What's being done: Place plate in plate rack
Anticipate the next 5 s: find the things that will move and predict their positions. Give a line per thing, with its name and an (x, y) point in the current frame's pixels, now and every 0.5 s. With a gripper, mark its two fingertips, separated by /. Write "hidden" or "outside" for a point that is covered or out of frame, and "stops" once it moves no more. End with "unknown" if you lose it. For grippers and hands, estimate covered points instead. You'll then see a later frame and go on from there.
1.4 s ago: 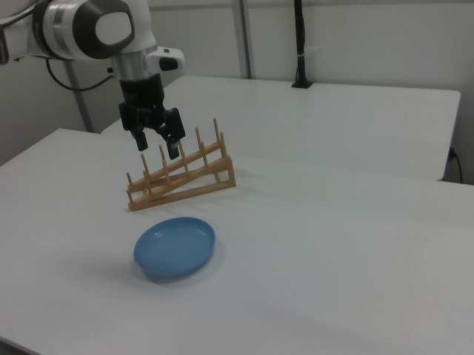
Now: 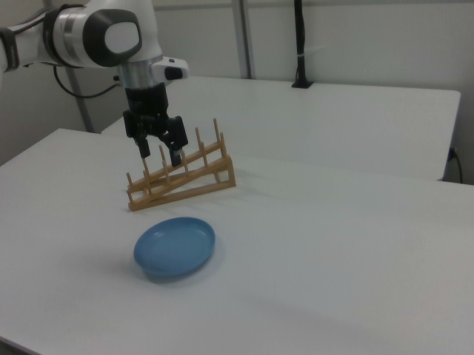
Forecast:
blue plate: (175, 247) (175, 247) (175, 247) (175, 247) (175, 247) (175, 247) (175, 247) (175, 245) (176, 244) (177, 238) (179, 226)
gripper: (177, 165)/(149, 158) (188, 164)/(159, 156) (205, 186)/(172, 178) (222, 216)/(191, 208) (231, 230)/(202, 224) (229, 238)/(203, 233) (225, 246)/(205, 242) (221, 251)/(207, 248) (218, 252)/(210, 250) (216, 249)/(212, 248) (215, 245)/(213, 245)

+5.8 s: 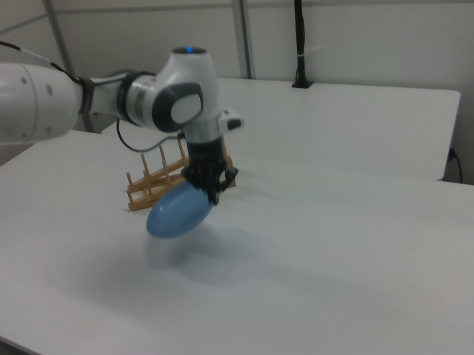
blue plate: (181, 209) (189, 173) (196, 138) (197, 117) (192, 106) (189, 104) (189, 113) (191, 115) (189, 122) (193, 135) (195, 141)
gripper: (217, 208)/(214, 208) (227, 152)/(224, 152) (229, 116)/(227, 116) (218, 86)/(217, 87) (207, 72)/(205, 73) (195, 80)/(194, 81) (196, 91)/(195, 93) (195, 90)/(194, 91) (193, 99)/(192, 101) (195, 106)/(194, 107) (194, 106)/(189, 115)

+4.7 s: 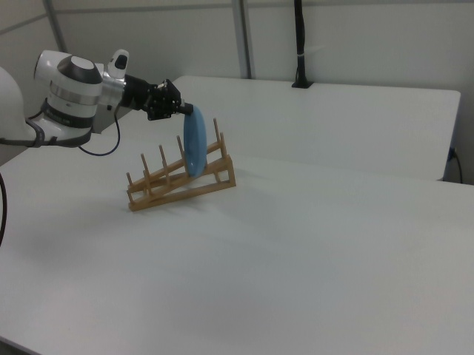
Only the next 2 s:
gripper: (193, 108)/(191, 111) (195, 102)/(184, 117) (169, 88)/(154, 92) (157, 122)/(141, 112) (157, 148)/(131, 142)

